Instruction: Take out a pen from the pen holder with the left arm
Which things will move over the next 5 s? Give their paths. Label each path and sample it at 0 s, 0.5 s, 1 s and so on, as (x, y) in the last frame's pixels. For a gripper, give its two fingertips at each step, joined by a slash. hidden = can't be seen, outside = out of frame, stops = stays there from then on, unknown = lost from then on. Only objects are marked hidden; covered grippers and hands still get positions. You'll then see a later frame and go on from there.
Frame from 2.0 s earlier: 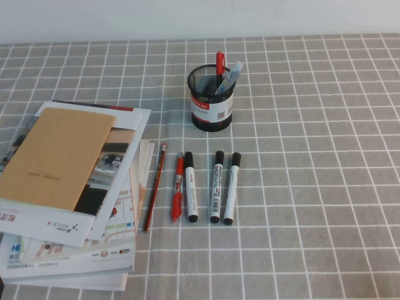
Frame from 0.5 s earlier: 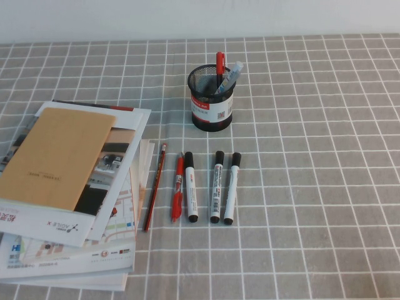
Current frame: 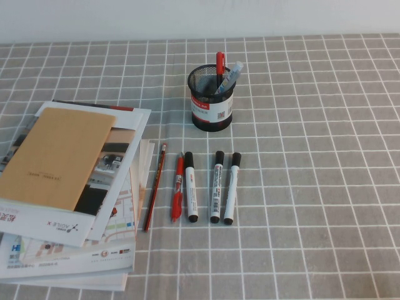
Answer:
slim grey pen: (217, 87) (217, 87) (217, 87) (217, 87) hidden hidden hidden hidden hidden (219, 65) (230, 32)
black robot gripper: outside (14, 200)/(9, 191) (89, 114)/(86, 104) (178, 96)/(171, 84) (231, 83)/(216, 69) (248, 86)/(225, 67) (249, 88)/(225, 71) (241, 77)/(233, 71) (241, 57)/(233, 52) (241, 37)/(234, 33) (241, 3)/(234, 0)

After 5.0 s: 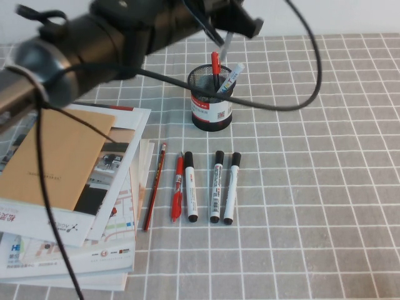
slim grey pen: (230, 32) (206, 67) (170, 157) (197, 169) (223, 180) (244, 189) stops
black robot gripper: (241, 3)/(234, 0) (222, 39)/(215, 35) (199, 127)/(192, 123) (217, 137)/(210, 135) (235, 147)/(228, 146) (249, 155)/(242, 154) (249, 152)/(239, 151) (253, 153)/(237, 151) (256, 156)/(237, 152) (247, 114)/(230, 106) (192, 174)/(177, 163)

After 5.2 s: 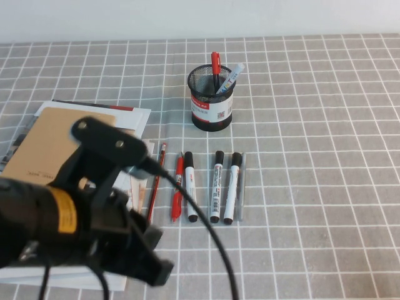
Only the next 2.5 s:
black robot gripper: (160, 234)/(145, 221) (127, 145)/(120, 134) outside outside outside outside

